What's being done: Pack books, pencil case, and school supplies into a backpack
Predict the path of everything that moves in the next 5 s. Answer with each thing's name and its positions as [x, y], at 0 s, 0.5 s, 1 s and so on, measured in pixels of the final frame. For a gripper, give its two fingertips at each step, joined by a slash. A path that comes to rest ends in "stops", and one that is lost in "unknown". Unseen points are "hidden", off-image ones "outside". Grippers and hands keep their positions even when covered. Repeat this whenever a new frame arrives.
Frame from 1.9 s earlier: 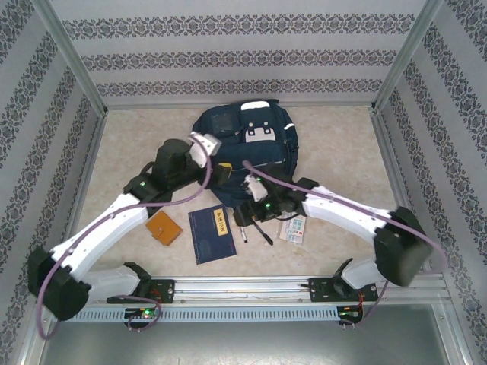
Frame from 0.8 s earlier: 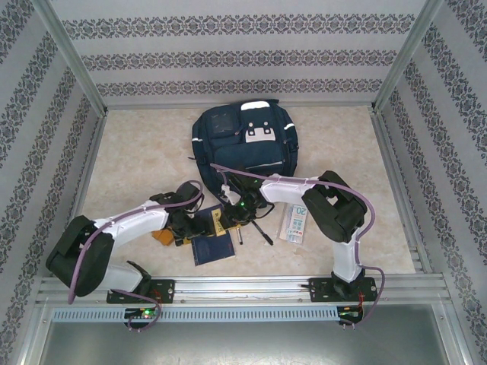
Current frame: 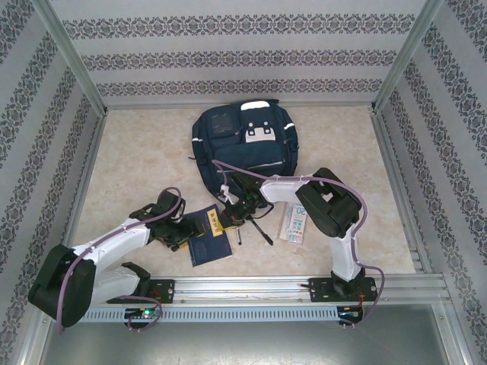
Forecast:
navy book with yellow label: [208, 235] [209, 233] [212, 230] [205, 232] [205, 235] [205, 235] [212, 229] [219, 223] [218, 222] [212, 220] [205, 196]
left gripper: [205, 232]/[186, 245] [197, 236]/[183, 248] [194, 236]/[183, 246] [205, 205]/[195, 219] [200, 217]/[187, 230] [199, 232]/[182, 245] [205, 223]/[194, 235] [211, 215]/[206, 225] [213, 213]/[207, 224] [209, 214]/[202, 224] [204, 190]/[201, 198]
right gripper: [218, 217]/[225, 229] [220, 215]/[226, 227] [224, 213]/[230, 224] [219, 217]/[224, 229] [218, 220]/[224, 232] [218, 220]/[224, 232] [221, 216]/[227, 228] [225, 213]/[229, 225] [225, 212]/[230, 224] [223, 212]/[227, 224] [224, 197]/[227, 209]

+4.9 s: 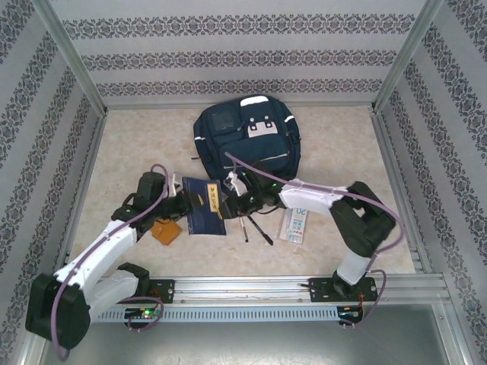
navy book with yellow label: [204, 206] [209, 156] [222, 128] [235, 115] [258, 119] [309, 128] [312, 144] [308, 156] [289, 172] [269, 168] [266, 144]
left gripper: [203, 199]/[199, 208] [208, 151]/[205, 158] [222, 124]/[219, 132] [233, 114]/[230, 122] [243, 130]/[239, 139] [255, 167]/[249, 177] [261, 178]/[253, 185] [257, 171]/[250, 176] [253, 153]/[247, 158] [254, 138]/[249, 142] [255, 138]/[251, 142]
right gripper: [218, 207]/[221, 219] [248, 157]/[252, 167] [240, 144]/[245, 161] [239, 134]/[241, 150] [258, 130]/[261, 140] [306, 139]/[310, 148] [310, 155]/[313, 163] [306, 166]/[311, 174] [293, 179]/[298, 186] [276, 172]/[282, 180] [268, 149]/[274, 157]

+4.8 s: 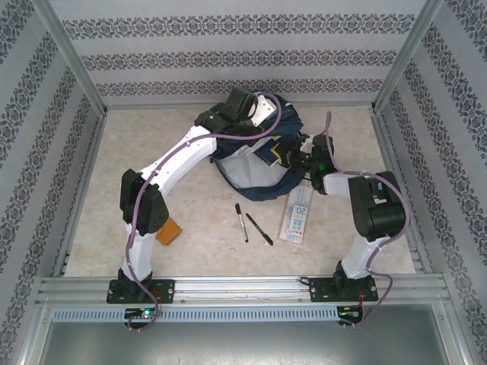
navy backpack: [253, 144] [254, 145] [255, 146] [254, 147] [253, 148] [251, 148] [251, 149] [244, 144] [239, 140] stops
left gripper: [255, 138]/[250, 141] [256, 138]/[251, 142] [256, 138]/[252, 142] [257, 142]/[253, 146] [258, 146]/[253, 150] [256, 151]/[251, 155] [252, 160]/[247, 164] [246, 158]/[241, 162] [242, 156]/[237, 160] [248, 150]/[242, 159] [228, 139]/[222, 151]
right gripper: [272, 149]/[277, 157] [264, 150]/[268, 157] [260, 150]/[264, 158] [261, 153]/[264, 162] [259, 157]/[263, 165] [266, 169]/[273, 182] [289, 176]/[288, 190] [293, 189]/[290, 203] [293, 202]/[290, 215] [287, 199]/[285, 213] [267, 185]/[266, 199]

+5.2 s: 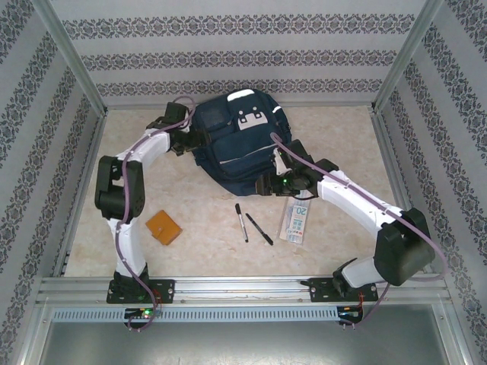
navy backpack: [241, 141] [243, 141] [234, 144] [233, 143] [232, 143] [229, 142] stops
left gripper: [210, 135]/[205, 147] [208, 145]/[198, 154] [213, 168]/[202, 178] [217, 169]/[203, 182] [212, 175]/[198, 185] stops
right gripper: [258, 180]/[258, 195] [248, 184]/[250, 198] [266, 167]/[266, 178] [267, 158]/[267, 169] [233, 179]/[235, 191] [225, 178]/[228, 191] [218, 177]/[221, 190] [215, 178]/[219, 190] [221, 181]/[225, 192] [222, 188]/[226, 199] [213, 191]/[217, 202]

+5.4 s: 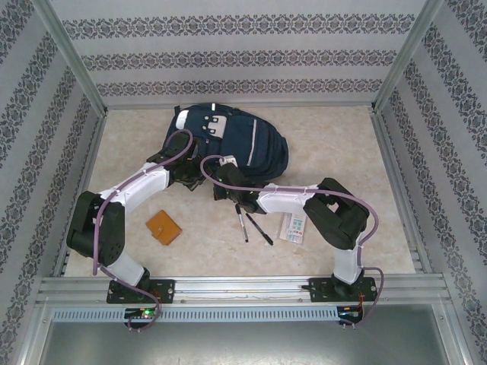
navy backpack: [226, 142] [226, 142] [223, 142] [219, 143] [217, 143] [216, 143] [216, 143] [219, 142] [231, 139] stops
left gripper: [210, 172]/[197, 183] [210, 172]/[197, 183] [209, 169]/[196, 182] [209, 167]/[194, 181] [208, 167]/[193, 181] [206, 177]/[193, 187] [204, 180]/[194, 187] [203, 170]/[195, 176] [199, 155]/[189, 163] [206, 168]/[192, 179] [204, 162]/[193, 171]
right gripper: [214, 189]/[215, 199] [226, 186]/[228, 198] [221, 186]/[223, 197] [215, 185]/[218, 196] [211, 185]/[214, 195] [209, 188]/[213, 198] [221, 187]/[224, 196] [241, 181]/[244, 190] [223, 180]/[226, 188] [211, 182]/[214, 190] [229, 178]/[232, 187]

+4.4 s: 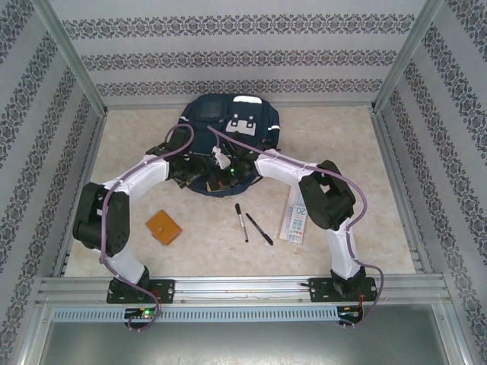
left gripper: [206, 169]/[192, 181] [204, 163]/[192, 173] [202, 158]/[193, 165] [202, 160]/[193, 167] [204, 168]/[193, 175] [205, 176]/[193, 183] [204, 172]/[195, 179] [210, 171]/[201, 179] [236, 175]/[227, 186] [246, 148]/[242, 162] [261, 161]/[254, 170]
right gripper: [207, 182]/[210, 191] [225, 179]/[228, 188] [243, 175]/[247, 185] [245, 176]/[249, 185] [237, 179]/[241, 189] [228, 183]/[233, 192] [260, 166]/[264, 175] [273, 159]/[275, 170] [284, 157]/[282, 170] [285, 154]/[283, 168] [296, 153]/[293, 165]

